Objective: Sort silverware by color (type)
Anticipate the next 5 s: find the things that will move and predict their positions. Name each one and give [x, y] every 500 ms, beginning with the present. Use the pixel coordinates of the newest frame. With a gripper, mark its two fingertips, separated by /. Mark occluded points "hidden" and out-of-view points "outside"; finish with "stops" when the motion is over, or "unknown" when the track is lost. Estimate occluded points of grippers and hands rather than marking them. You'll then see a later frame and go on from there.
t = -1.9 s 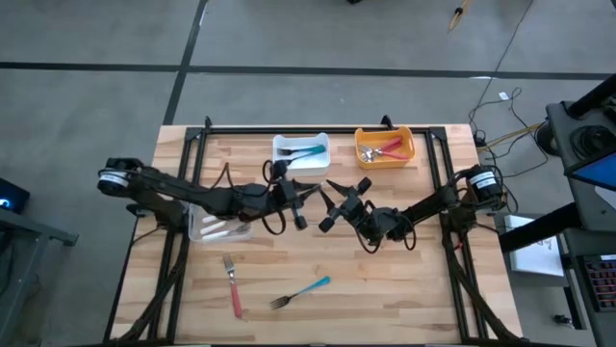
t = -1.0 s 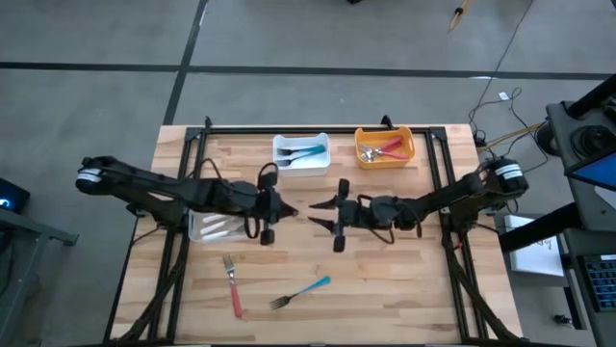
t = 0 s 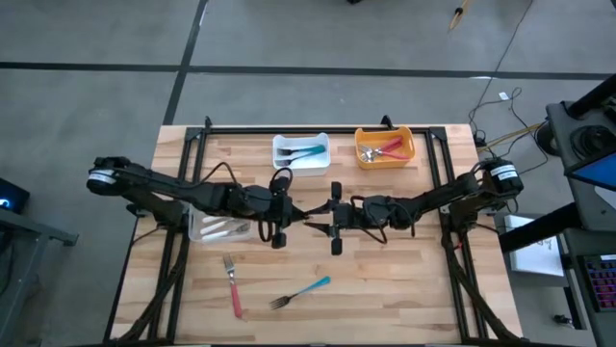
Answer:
white-handled fork: [306, 219] [306, 220] [306, 220] [311, 217] [316, 214] [322, 216] [330, 234] stops
robot's left gripper: [308, 216]/[308, 216] [308, 216]/[308, 216] [307, 208]/[307, 217] [293, 183]/[297, 193] [312, 181]/[316, 189] [313, 185]/[317, 193] [318, 225]/[316, 233] [334, 231]/[330, 238] [332, 230]/[328, 237] [328, 228]/[327, 235] [326, 225]/[322, 232]
robot's right gripper: [304, 222]/[304, 213] [304, 215]/[304, 215] [305, 213]/[305, 213] [329, 180]/[329, 180] [324, 175]/[324, 175] [323, 174]/[323, 174] [325, 178]/[325, 178] [345, 182]/[346, 182] [352, 182]/[352, 182] stops

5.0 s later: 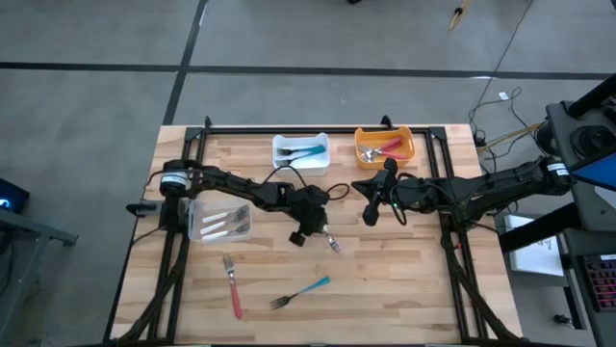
white-handled fork: [327, 233] [327, 233] [328, 233] [329, 231] [321, 229] [319, 228] [319, 228] [318, 229] [319, 229] [316, 228] [314, 228]

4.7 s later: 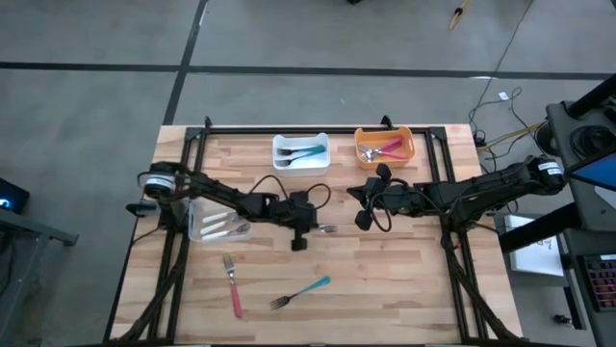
robot's left gripper: [318, 226]/[318, 226] [313, 230]/[313, 230] [294, 226]/[294, 226] [296, 231]/[296, 231] [297, 230]/[297, 230] [297, 224]/[297, 224] stops
robot's right gripper: [347, 191]/[347, 191] [347, 191]/[347, 191] [347, 191]/[347, 191] [341, 213]/[341, 213] [339, 223]/[341, 220] [334, 230]/[340, 224] [325, 234]/[330, 229] [326, 233]/[330, 229] [328, 232]/[332, 228] [331, 225]/[335, 221] [344, 233]/[348, 229]

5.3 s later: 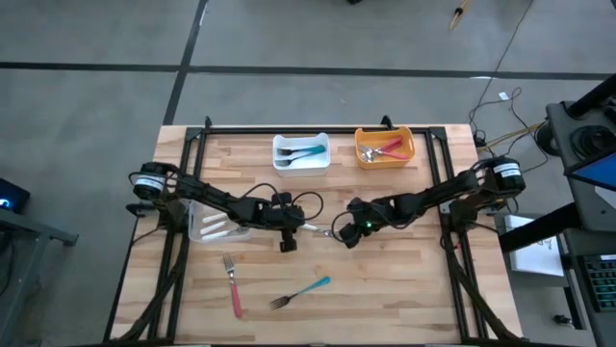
robot's right gripper: [341, 235]/[346, 232] [330, 238]/[334, 235] [331, 237]/[334, 235] [333, 235]/[333, 235] [336, 226]/[336, 226] [345, 234]/[348, 232] [333, 234]/[340, 230] [331, 235]/[337, 231] stops

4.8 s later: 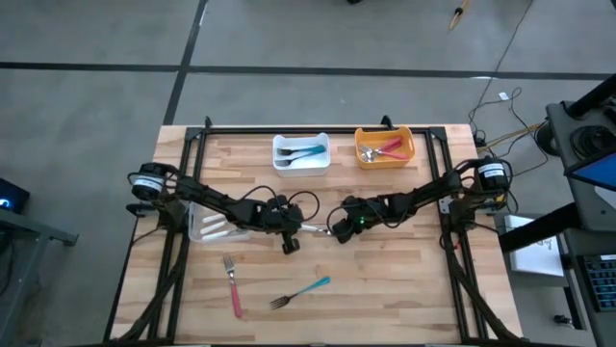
white-handled fork: [319, 230] [319, 229] [319, 230] [318, 232] [312, 231] [301, 229] [270, 219] [232, 209] [227, 212] [226, 214] [224, 216]
robot's left gripper: [300, 227]/[300, 227] [301, 226]/[302, 227] [311, 223]/[310, 230] [312, 229]/[311, 237] [312, 231]/[312, 233] [307, 234]/[307, 236] [264, 223]/[264, 225] [219, 214]/[220, 216] [212, 218]/[214, 221] [219, 214]/[220, 218] [252, 224]/[254, 228]
robot's right gripper: [335, 230]/[335, 230] [333, 228]/[333, 228] [333, 230]/[333, 230] [331, 232]/[331, 232] [330, 230]/[330, 230] [329, 228]/[330, 227] [332, 206]/[332, 205] [333, 201]/[334, 200] [333, 201]/[334, 200] [333, 202]/[334, 200] [331, 218]/[331, 215]

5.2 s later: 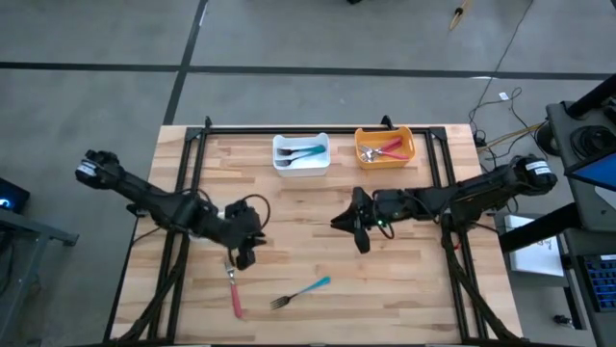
blue-handled fork: [300, 292] [300, 292] [300, 292] [300, 292] [300, 292] [299, 288] [297, 276] [307, 251] [331, 195] [351, 157] [366, 141]
robot's left gripper: [264, 236]/[265, 241] [268, 224]/[270, 229] [268, 223]/[270, 228] [281, 242]/[282, 247] [288, 250]/[290, 255] [289, 247]/[290, 251] [282, 218]/[282, 218] [278, 212]/[278, 212] [279, 216]/[279, 216] [286, 225]/[286, 225] [291, 226]/[291, 226]
robot's right gripper: [331, 225]/[331, 222] [328, 252]/[328, 248] [308, 276]/[307, 273] [299, 294]/[298, 291] [297, 296]/[296, 292] [297, 290]/[295, 284] [293, 277]/[293, 276] [302, 257]/[302, 257] [321, 203]/[321, 202] [346, 145]/[346, 145] [360, 134]/[360, 134]

